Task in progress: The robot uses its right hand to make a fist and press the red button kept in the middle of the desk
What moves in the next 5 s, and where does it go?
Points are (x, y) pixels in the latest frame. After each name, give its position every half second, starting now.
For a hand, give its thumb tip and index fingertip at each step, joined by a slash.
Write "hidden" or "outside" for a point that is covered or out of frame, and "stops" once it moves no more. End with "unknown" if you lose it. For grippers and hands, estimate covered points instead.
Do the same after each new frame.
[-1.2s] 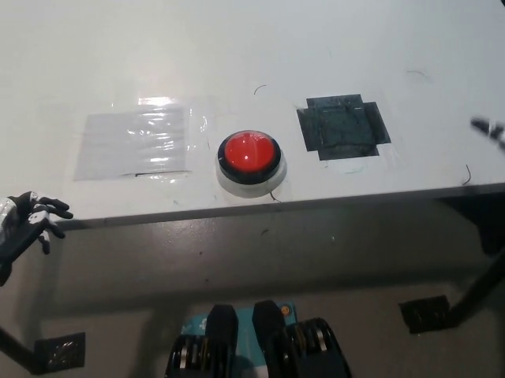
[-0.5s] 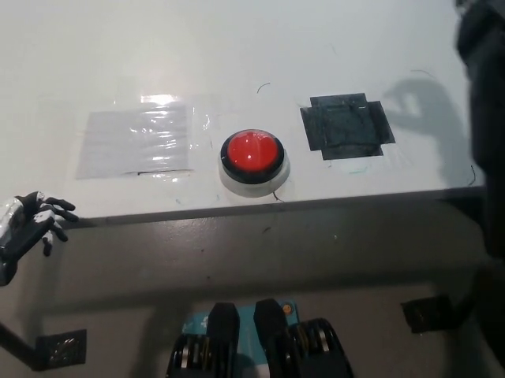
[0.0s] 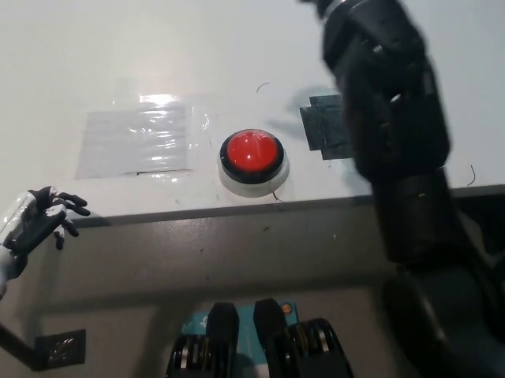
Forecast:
left robot hand: (77, 235)/(88, 213) (77, 226)/(91, 206) (79, 218)/(92, 196) (83, 203)/(96, 181) (84, 199)/(96, 177) (79, 197)/(91, 176) (78, 203)/(90, 182) (77, 213)/(89, 190) (71, 220)/(84, 198) (64, 217)/(76, 195) (63, 216)/(75, 195)
right robot hand: (300, 0)/(317, 0) (187, 42)/(214, 15) (207, 85)/(231, 61) (211, 116)/(232, 92) (215, 125)/(236, 102) (224, 121)/(245, 101) (228, 92)/(248, 74) (276, 7)/(298, 0) (408, 25)/(432, 13) (479, 109)/(503, 79) (483, 155)/(503, 129)

